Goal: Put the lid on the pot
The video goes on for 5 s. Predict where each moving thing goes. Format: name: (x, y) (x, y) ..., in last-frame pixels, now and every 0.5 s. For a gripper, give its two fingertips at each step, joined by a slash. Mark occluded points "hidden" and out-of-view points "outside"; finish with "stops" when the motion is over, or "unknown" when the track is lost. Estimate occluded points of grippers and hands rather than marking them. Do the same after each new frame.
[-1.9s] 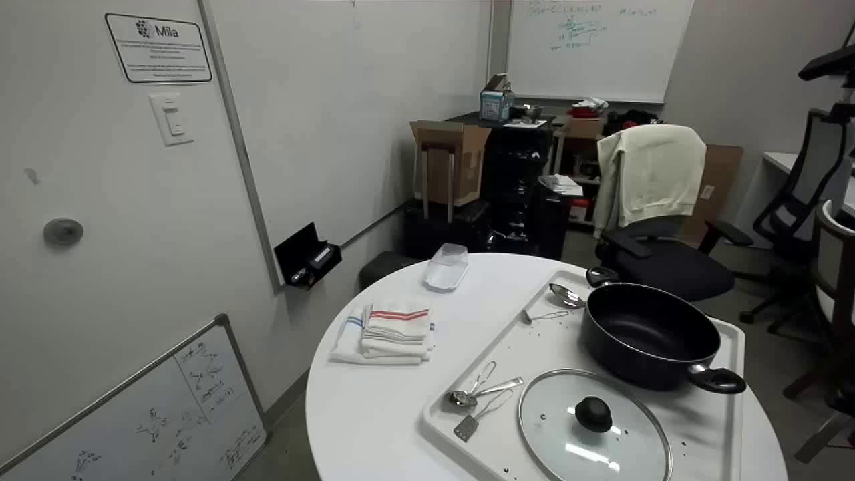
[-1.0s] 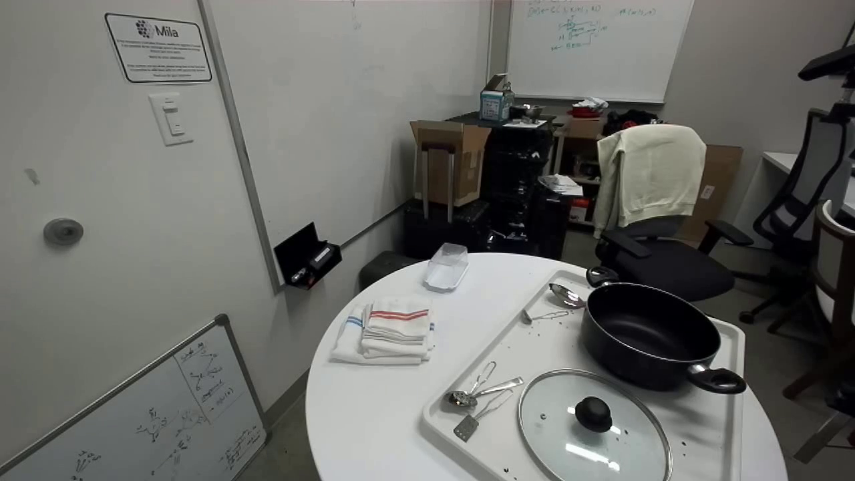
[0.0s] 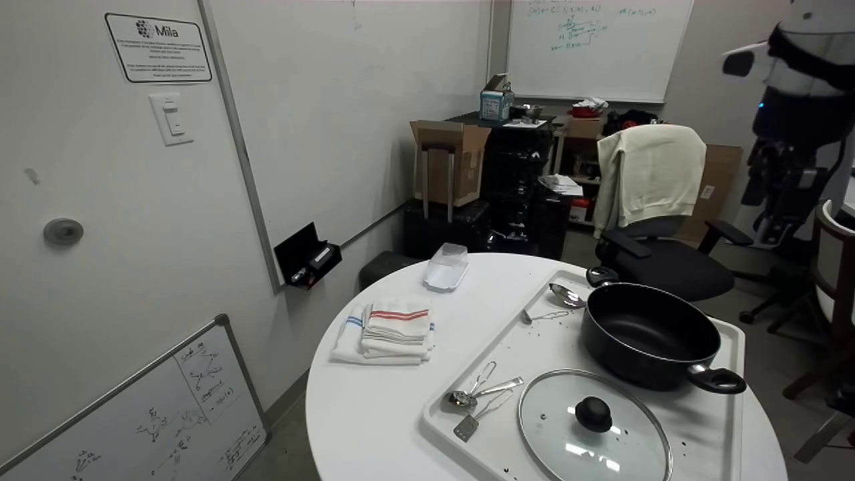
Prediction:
gripper: (746, 204)/(759, 241) (687, 243)/(713, 283) (652, 284)/(688, 323) (627, 319)/(666, 358) (604, 358)/(646, 400) (582, 376)/(620, 418) (573, 379)/(608, 419) (575, 382)/(611, 422) (579, 387)/(609, 419) (584, 394)/(604, 415) (584, 394)/(604, 414)

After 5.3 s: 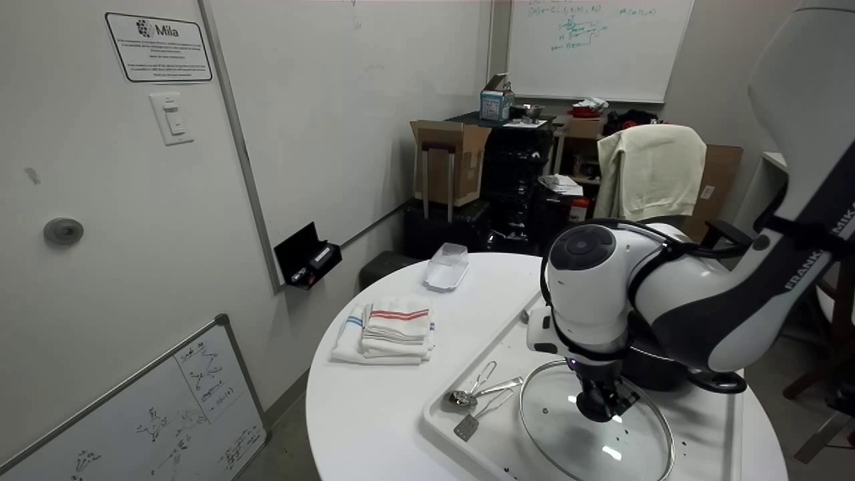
glass lid with black knob: (596, 424) (606, 414) (621, 397) (639, 364) (649, 348) (658, 333) (664, 321) (661, 319) stops
gripper: (587, 388)/(608, 409) (594, 375)/(618, 397) (608, 355)/(634, 377) (629, 327)/(651, 347) (644, 307)/(661, 325) (658, 300)/(670, 316) (670, 289)/(678, 303) (672, 280)/(674, 293) (663, 286)/(662, 299) (663, 292)/(661, 303) (666, 293)/(664, 304)

